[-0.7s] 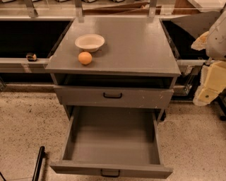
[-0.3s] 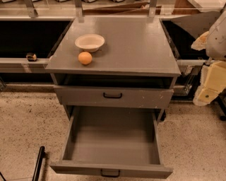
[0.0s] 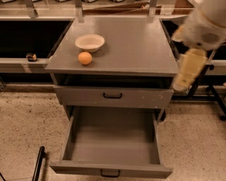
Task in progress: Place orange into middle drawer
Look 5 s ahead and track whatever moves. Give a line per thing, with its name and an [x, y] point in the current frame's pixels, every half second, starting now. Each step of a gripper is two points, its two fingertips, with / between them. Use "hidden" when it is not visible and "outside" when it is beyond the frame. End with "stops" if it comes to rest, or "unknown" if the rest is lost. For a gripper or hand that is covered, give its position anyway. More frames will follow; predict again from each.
orange: [85, 58] [85, 58] [85, 58] [85, 58] [85, 58] [85, 58] [86, 58] [88, 60] [89, 61] [89, 60] [83, 66]
robot gripper with yellow fingers: [178, 88]/[173, 38] [124, 69]/[120, 33] [104, 61]/[100, 29] [98, 61]/[95, 30] [91, 68]/[88, 37] [85, 73]/[83, 44] [82, 74]/[80, 51] [83, 74]/[82, 55] [84, 71]/[83, 62] [84, 70]/[83, 62] [78, 75]/[76, 67]

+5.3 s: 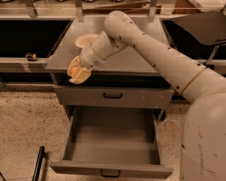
orange: [77, 72] [78, 75] [79, 84] [81, 89] [83, 94] [95, 109] [100, 113] [109, 125] [118, 138] [120, 142] [120, 144]
robot gripper with yellow fingers: [71, 81]/[69, 73] [72, 84]/[70, 76] [72, 93]/[72, 84] [73, 97]/[73, 88] [76, 102]/[76, 93] [87, 116]/[89, 106] [93, 118]/[94, 109] [102, 131]/[104, 123] [112, 143]/[113, 136] [114, 147]/[115, 140] [115, 149]/[115, 142]

